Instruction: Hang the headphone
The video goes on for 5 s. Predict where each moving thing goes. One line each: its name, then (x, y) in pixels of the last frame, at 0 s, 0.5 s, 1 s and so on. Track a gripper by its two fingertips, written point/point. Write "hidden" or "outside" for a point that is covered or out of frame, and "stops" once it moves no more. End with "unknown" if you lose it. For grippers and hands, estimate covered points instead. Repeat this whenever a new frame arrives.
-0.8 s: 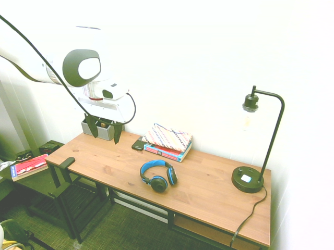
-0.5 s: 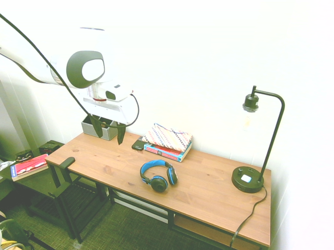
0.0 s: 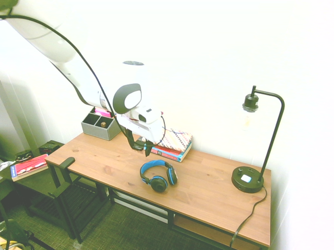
blue and black headphones: (159, 176) (159, 176) (159, 176) (159, 176) (158, 176) (149, 170) (140, 165) (91, 173) (50, 182) (53, 189) (63, 194)
gripper: (147, 154)/(133, 145) (152, 165)/(139, 156) (150, 167)/(138, 158) (151, 168)/(140, 161) (152, 169)/(141, 162) (147, 166)/(145, 164) (132, 157)/(132, 157) (61, 161)/(60, 161) (31, 178)/(30, 178) (36, 185)/(36, 185) (49, 189)/(48, 189)

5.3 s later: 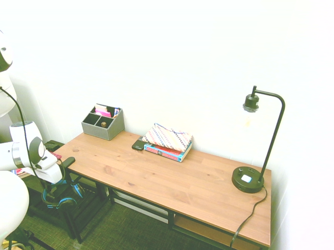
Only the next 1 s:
gripper: (49, 189)/(49, 189) (52, 183)/(47, 181) (84, 165)/(70, 162)

